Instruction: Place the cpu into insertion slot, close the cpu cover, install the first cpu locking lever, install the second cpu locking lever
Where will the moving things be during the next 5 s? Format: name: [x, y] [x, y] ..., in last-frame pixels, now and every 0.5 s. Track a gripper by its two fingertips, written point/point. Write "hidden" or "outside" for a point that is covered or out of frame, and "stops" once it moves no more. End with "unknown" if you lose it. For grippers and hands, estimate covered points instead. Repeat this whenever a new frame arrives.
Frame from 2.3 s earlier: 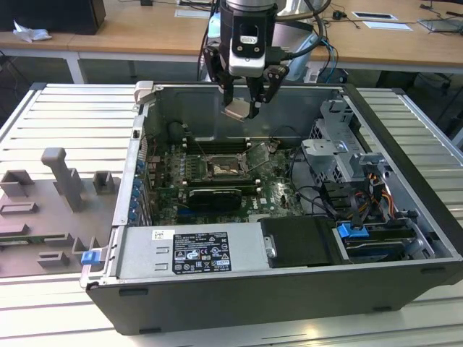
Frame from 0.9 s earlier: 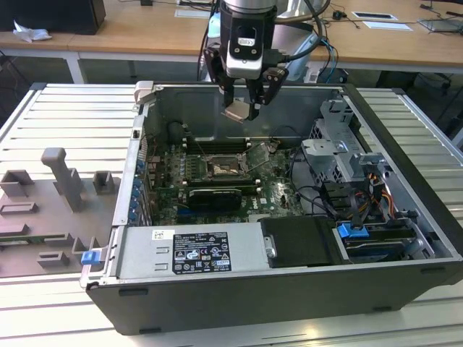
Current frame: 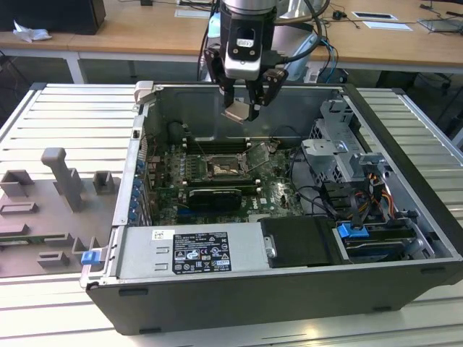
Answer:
gripper: [252, 121]/[231, 111] [252, 121]/[231, 111] [252, 122]/[231, 111] [251, 124]/[232, 113] [251, 125]/[232, 113] [251, 126]/[233, 114] [251, 127]/[233, 115] [251, 128]/[233, 116] [251, 130]/[233, 117] stops

